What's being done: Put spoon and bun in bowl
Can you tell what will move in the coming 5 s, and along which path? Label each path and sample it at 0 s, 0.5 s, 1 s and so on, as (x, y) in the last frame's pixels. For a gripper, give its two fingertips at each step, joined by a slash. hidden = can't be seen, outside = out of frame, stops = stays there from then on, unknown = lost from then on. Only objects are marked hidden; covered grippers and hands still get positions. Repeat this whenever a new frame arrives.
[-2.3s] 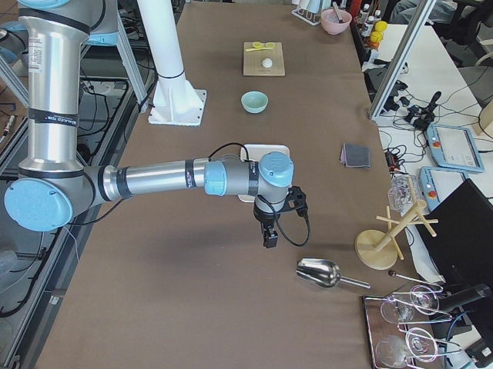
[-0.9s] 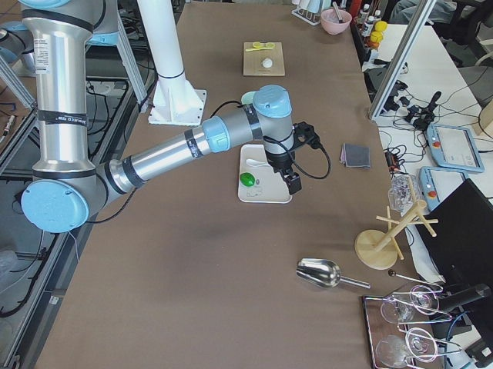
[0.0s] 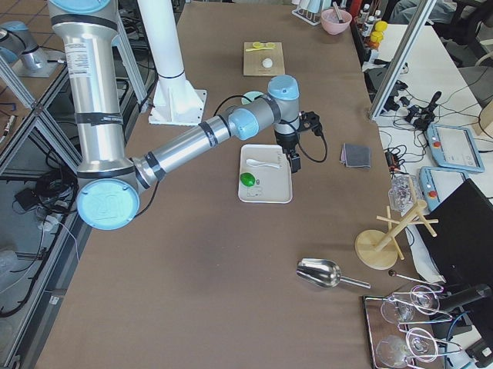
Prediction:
white spoon: (261, 164) (261, 164) (261, 164) (261, 163) (261, 161) (260, 159) (261, 137) (261, 112) (261, 100) (260, 103) (260, 105)
robot's right gripper: (286, 154)/(294, 172) (277, 145)/(279, 160) (271, 151)/(272, 161) (270, 156)/(270, 165) (270, 161)/(270, 168) (269, 161)/(269, 163) (271, 132)/(271, 135) (269, 101)/(267, 103) (268, 99)/(266, 101) (268, 97)/(265, 101) (274, 86)/(268, 97)

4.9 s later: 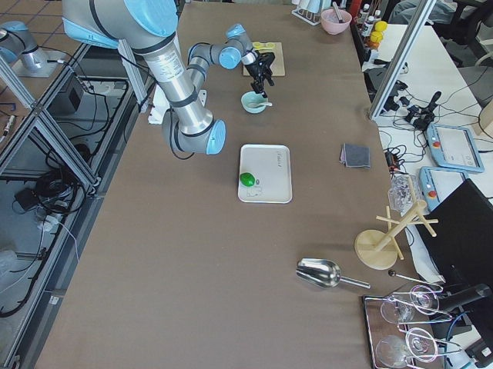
white bun: hidden hidden hidden hidden hidden (267, 63) (267, 63) (268, 69) (264, 79) (256, 89) (248, 100)
robot's left gripper: outside outside/(285, 3) (283, 16)/(281, 21) (273, 42)/(271, 48) (270, 54)/(268, 62) (270, 59)/(268, 67) (270, 63)/(269, 66) (273, 66)/(272, 67) (267, 81)/(267, 82) (258, 90)/(258, 91) (267, 76)/(265, 81)
robot's right gripper: (272, 88)/(266, 98) (280, 93)/(277, 105) (289, 115)/(292, 130) (286, 144)/(293, 162) (281, 157)/(289, 176) stops

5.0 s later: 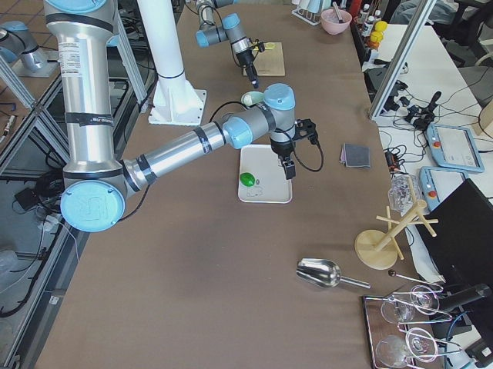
robot's left gripper: (266, 77)/(265, 81) (299, 38)/(295, 47) (309, 1)/(304, 9) outside outside outside stops
robot's right gripper: (282, 157)/(289, 177) (285, 159)/(291, 179) (288, 160)/(294, 180) (288, 160)/(293, 181) (283, 171)/(287, 191) (278, 169)/(281, 190) (276, 177)/(278, 199) (274, 186)/(275, 207) (271, 193)/(274, 214) (262, 205)/(266, 227) (261, 204)/(267, 226)

